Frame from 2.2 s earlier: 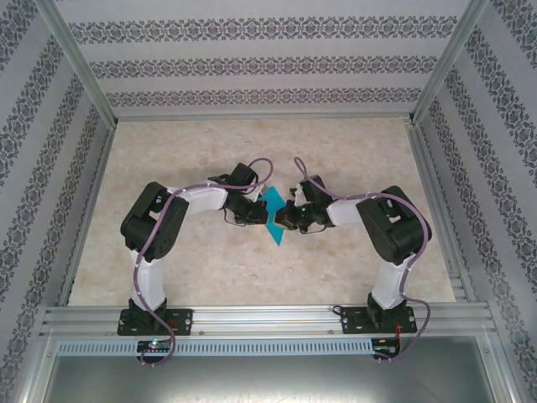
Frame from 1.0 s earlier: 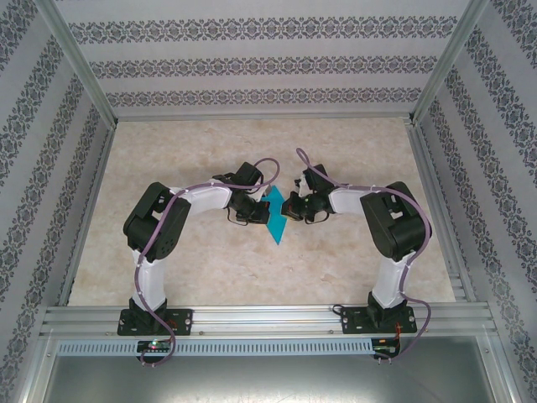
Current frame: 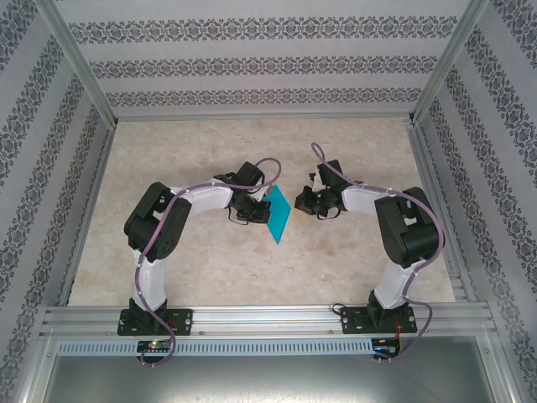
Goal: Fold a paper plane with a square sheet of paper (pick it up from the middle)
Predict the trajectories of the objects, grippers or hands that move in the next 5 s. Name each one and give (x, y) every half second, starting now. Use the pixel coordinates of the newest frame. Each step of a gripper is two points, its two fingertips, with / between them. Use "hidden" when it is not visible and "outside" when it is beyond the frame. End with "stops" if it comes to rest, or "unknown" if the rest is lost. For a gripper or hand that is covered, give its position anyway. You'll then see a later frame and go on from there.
robot's right gripper: (295, 207)/(295, 207) (277, 225)/(277, 225) (276, 231)/(276, 231) (273, 237)/(273, 237) (272, 243)/(272, 243) (271, 251)/(271, 251) (277, 229)/(277, 229) (282, 219)/(282, 219) (289, 215)/(289, 215) (295, 205)/(299, 207) (287, 210)/(292, 212)

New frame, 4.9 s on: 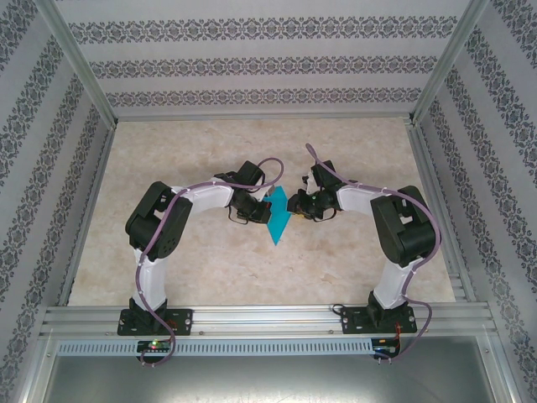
robot's right gripper: (289, 210)/(293, 212) (284, 209)/(289, 212) (286, 213)/(291, 216) (282, 211)/(287, 214) (283, 217)/(285, 218) (283, 220)/(283, 220) (282, 220)/(282, 220) (283, 219)/(287, 220) (281, 218)/(284, 218) (278, 218)/(279, 218) (274, 218)/(275, 218)

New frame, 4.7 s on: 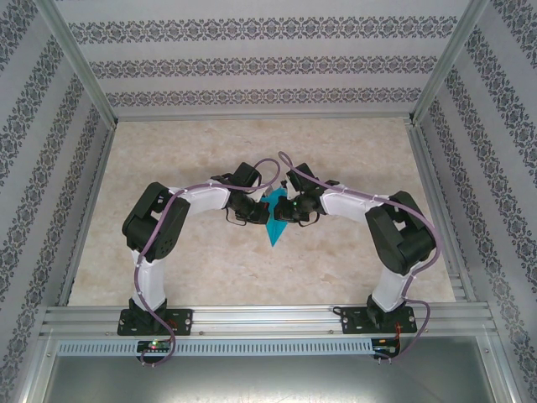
robot's right gripper: (276, 218)/(277, 218) (271, 217)/(273, 218) (270, 219)/(272, 219) (271, 221)/(273, 221) (271, 221)/(273, 221) (270, 221)/(272, 221) (265, 218)/(268, 219) (269, 214)/(273, 215) (271, 211)/(274, 212) (268, 213)/(270, 213) (266, 217)/(267, 217)

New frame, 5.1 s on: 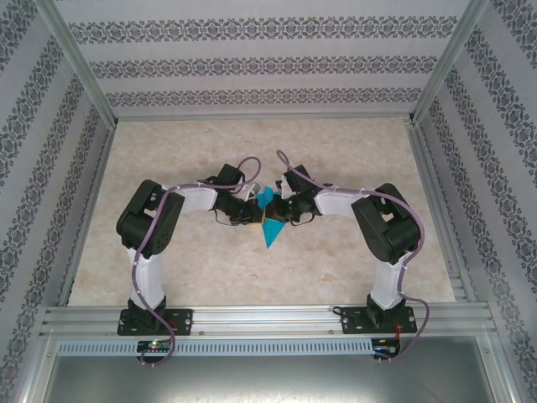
robot's left gripper: (262, 222)/(263, 222) (262, 222)/(263, 222) (263, 218)/(263, 218) (260, 217)/(260, 217) (261, 220)/(261, 220) (261, 220)/(261, 220) (261, 220)/(262, 220) (261, 214)/(262, 214) (256, 233)/(264, 232) (259, 238)/(267, 237) (261, 239)/(265, 239)

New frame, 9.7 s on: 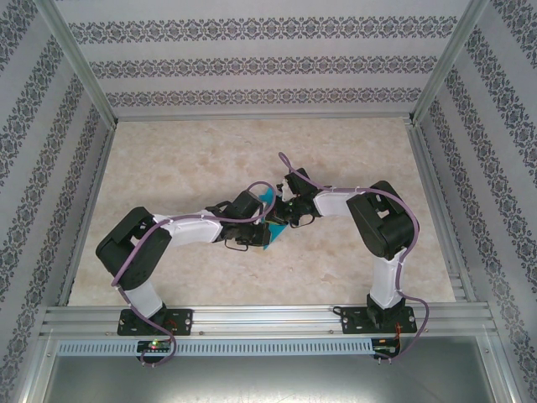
robot's right gripper: (266, 220)/(266, 220) (266, 220)/(266, 220) (265, 219)/(267, 220) (267, 216)/(270, 218) (279, 210)/(283, 212) (269, 216)/(271, 217) (266, 212)/(267, 213) stops

